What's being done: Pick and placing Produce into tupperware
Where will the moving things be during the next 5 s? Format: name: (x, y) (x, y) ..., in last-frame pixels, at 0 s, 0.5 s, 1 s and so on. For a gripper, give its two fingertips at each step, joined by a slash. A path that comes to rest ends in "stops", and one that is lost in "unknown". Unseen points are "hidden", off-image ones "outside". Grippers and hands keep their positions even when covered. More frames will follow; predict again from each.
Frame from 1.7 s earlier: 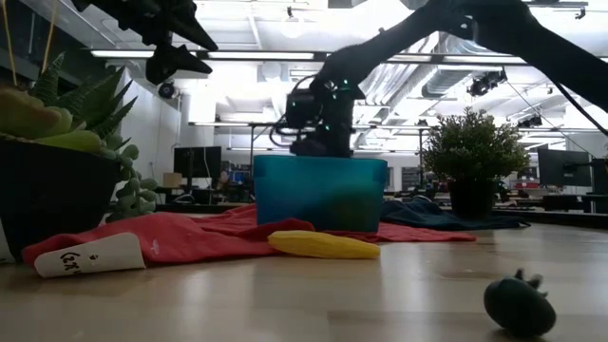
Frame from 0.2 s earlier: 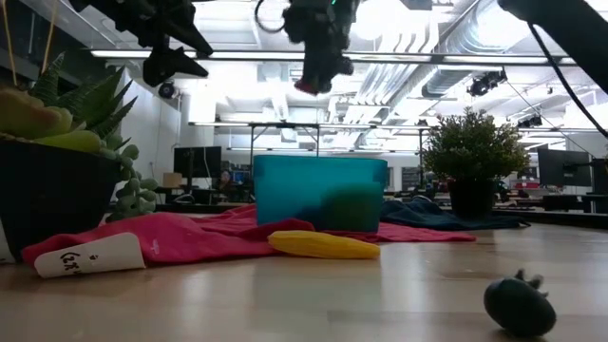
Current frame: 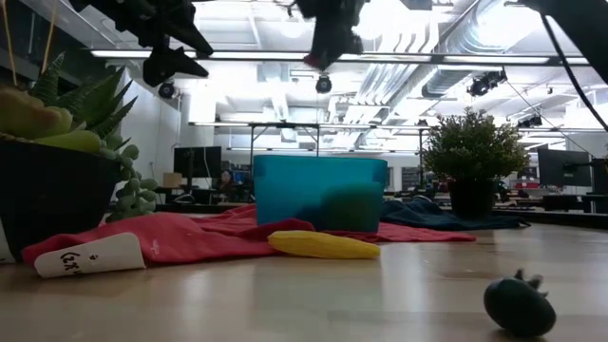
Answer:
small red toy fruit: (316, 60) (332, 31) (344, 8) hidden hidden hidden hidden (293, 71) (298, 86) (305, 114) (310, 139)
robot's left gripper: (207, 74)/(212, 54) (207, 74)/(212, 55) (206, 75)/(212, 55) (201, 76)/(210, 54) (188, 84)/(198, 62) stops
robot's right gripper: (313, 62)/(319, 72) (340, 22)/(343, 33) (344, 6)/(344, 19) outside/(348, 2) outside outside (319, 25)/(321, 38) (300, 60)/(302, 70) (297, 74)/(299, 83) (305, 116)/(306, 122) (315, 146)/(316, 151)

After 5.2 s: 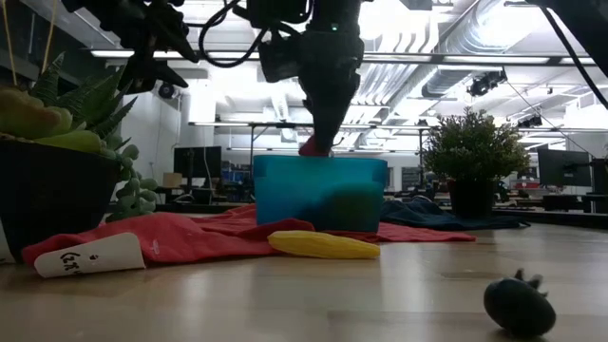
robot's left gripper: (187, 85)/(196, 63) (187, 85)/(196, 63) (187, 85)/(196, 63) (186, 79)/(193, 55) (177, 53)/(181, 22) (167, 41)/(169, 7) (150, 17)/outside outside outside stops
robot's right gripper: (321, 153)/(321, 157) (318, 150)/(320, 158) (317, 135)/(320, 144) (319, 48)/(327, 67) outside/(327, 23) outside outside/(364, 21) (316, 128)/(315, 138) (325, 202)/(324, 206) (296, 211)/(301, 213) (313, 247)/(316, 245)

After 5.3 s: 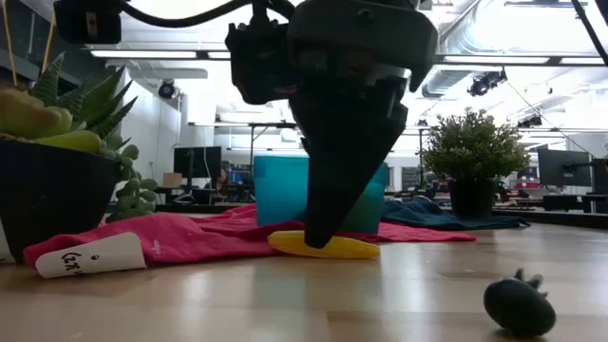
yellow toy corn: (324, 245) (324, 245) (324, 245) (296, 123) (292, 60) (308, 84) (298, 105) (303, 130) (316, 145) hidden hidden
robot's left gripper: outside outside outside outside outside (119, 2)/outside (113, 11)/outside stops
robot's right gripper: (317, 251)/(319, 249) (318, 251)/(319, 249) (319, 250)/(319, 250) (285, 148)/(286, 152) (287, 47)/(288, 50) (304, 91)/(305, 93) (298, 112)/(299, 114) (301, 132)/(301, 134) (312, 137)/(313, 139) (315, 145)/(316, 147) (320, 145)/(322, 150)

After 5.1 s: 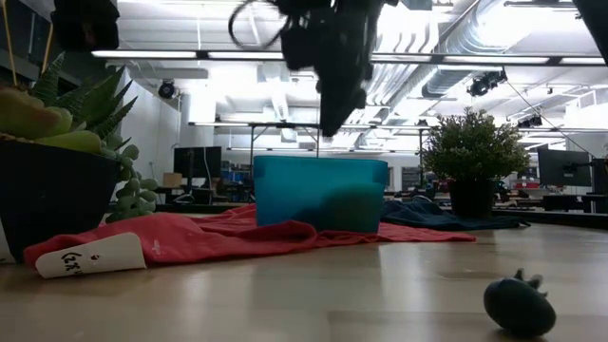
robot's left gripper: (114, 13)/outside (128, 21)/outside (138, 28)/outside (138, 30)/outside (129, 40)/(128, 3) (125, 44)/(124, 9) (126, 44)/(123, 9) (125, 44)/(123, 9) (125, 44)/(122, 8) (124, 45)/(121, 9) (121, 48)/(119, 13)
robot's right gripper: (323, 136)/(325, 142) (367, 11)/(361, 30) outside outside outside outside outside outside outside outside outside/(569, 188)

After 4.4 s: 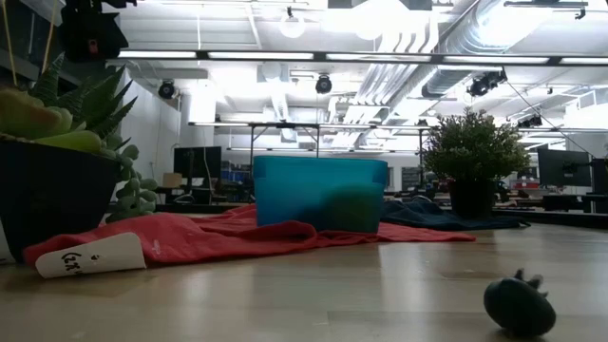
dark green toy vegetable: (520, 305) (520, 305) (520, 305) (486, 299) (442, 286) (422, 288) (426, 278) (411, 226) (396, 174) (379, 123) (349, 77)
robot's left gripper: (125, 44)/(122, 9) (122, 48)/(119, 13) (121, 48)/(118, 13) (121, 48)/(118, 14) (121, 48)/(118, 14) (121, 48)/(118, 14) (120, 49)/(117, 15) (116, 53)/(113, 20) stops
robot's right gripper: outside (576, 91)/(528, 123) (558, 265)/(526, 255) (568, 338)/(537, 314) (437, 292)/(437, 281) (413, 289)/(419, 275) (420, 320)/(426, 297) (431, 320)/(433, 303) (431, 314)/(433, 307) (354, 126)/(359, 131) (301, 58)/(306, 62)

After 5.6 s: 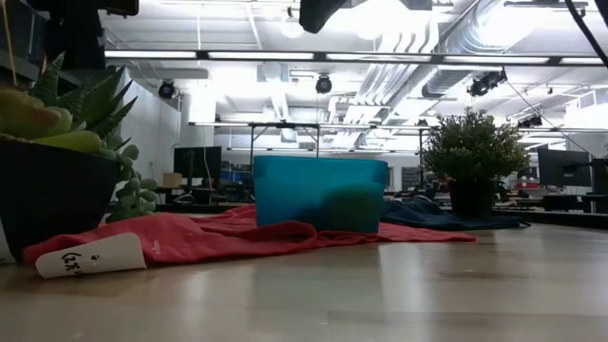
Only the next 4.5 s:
dark green toy vegetable: (313, 22) (300, 73) (300, 120) (316, 133) hidden hidden hidden hidden hidden hidden
robot's left gripper: (101, 67)/(98, 36) (94, 73)/(91, 44) (91, 71)/(87, 42) (98, 71)/(95, 42) (102, 67)/(100, 37) (107, 55)/(104, 20) outside outside outside outside
robot's right gripper: (308, 31)/(312, 34) (294, 66)/(297, 68) (291, 138)/(294, 140) (317, 131)/(319, 136) (319, 134)/(322, 142) (301, 75)/(303, 92) outside/(316, 4) outside outside outside

